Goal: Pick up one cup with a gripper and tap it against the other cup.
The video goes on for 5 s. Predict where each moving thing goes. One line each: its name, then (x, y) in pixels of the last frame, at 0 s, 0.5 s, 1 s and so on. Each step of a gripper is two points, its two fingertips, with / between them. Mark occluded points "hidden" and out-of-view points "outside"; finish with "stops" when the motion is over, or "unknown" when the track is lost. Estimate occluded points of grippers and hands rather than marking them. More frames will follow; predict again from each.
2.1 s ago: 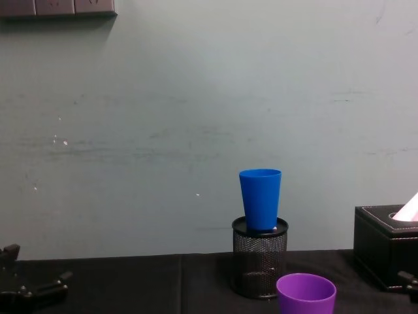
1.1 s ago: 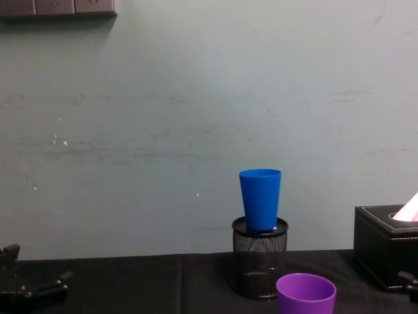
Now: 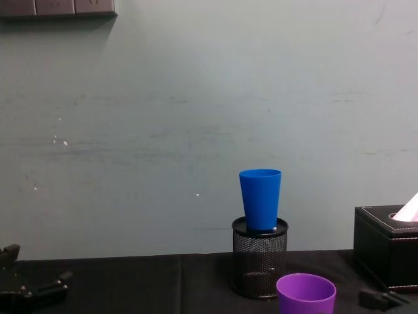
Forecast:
purple plastic cup: (306, 298) (306, 298) (308, 297) (310, 288) (311, 270) (311, 252) (311, 241) stops
right gripper: (312, 313)/(362, 298) (283, 313)/(330, 289) (275, 307)/(321, 284) (278, 291)/(322, 271) (278, 266)/(322, 248) (278, 242)/(323, 225) (278, 228)/(323, 211) stops

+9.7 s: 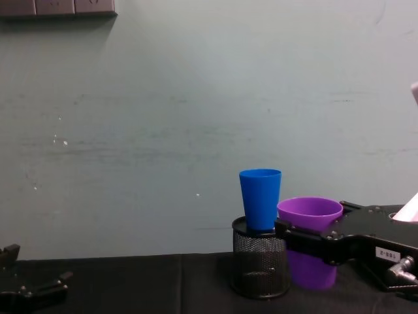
purple plastic cup: (311, 241) (309, 240) (296, 231) (278, 217) (272, 210) stops
right gripper: (278, 228)/(323, 211) (276, 227)/(321, 210) (265, 218)/(306, 203) (250, 205)/(286, 194) (246, 197)/(279, 189) stops

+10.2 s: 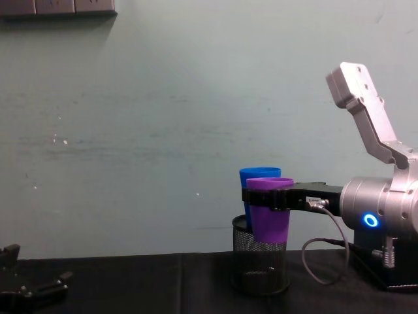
purple plastic cup: (270, 209) (270, 209) (270, 209) (270, 209) (270, 209) (270, 209) (270, 209) (271, 210) (278, 217) (293, 232) (300, 245)
right gripper: (244, 195)/(276, 189) (244, 195)/(276, 189) (244, 195)/(276, 189) (244, 195)/(276, 189) (244, 195)/(276, 189) (244, 195)/(276, 189) (244, 195)/(276, 189) (244, 196)/(277, 190) (250, 202)/(285, 195) (263, 217)/(303, 206) (267, 229)/(311, 214)

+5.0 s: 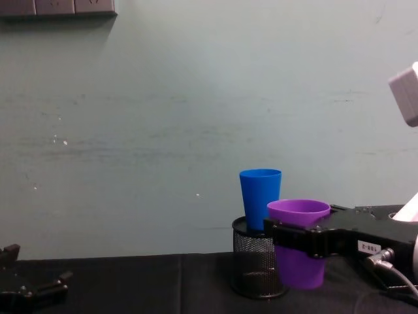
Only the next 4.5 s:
purple plastic cup: (300, 243) (308, 270) (298, 292) (294, 296) stops
right gripper: (266, 227)/(311, 213) (274, 257)/(319, 241) (268, 296)/(310, 275) (264, 301)/(305, 281) (265, 278)/(316, 260) (321, 219)/(376, 203) (338, 243)/(393, 224) (350, 256)/(404, 235) stops

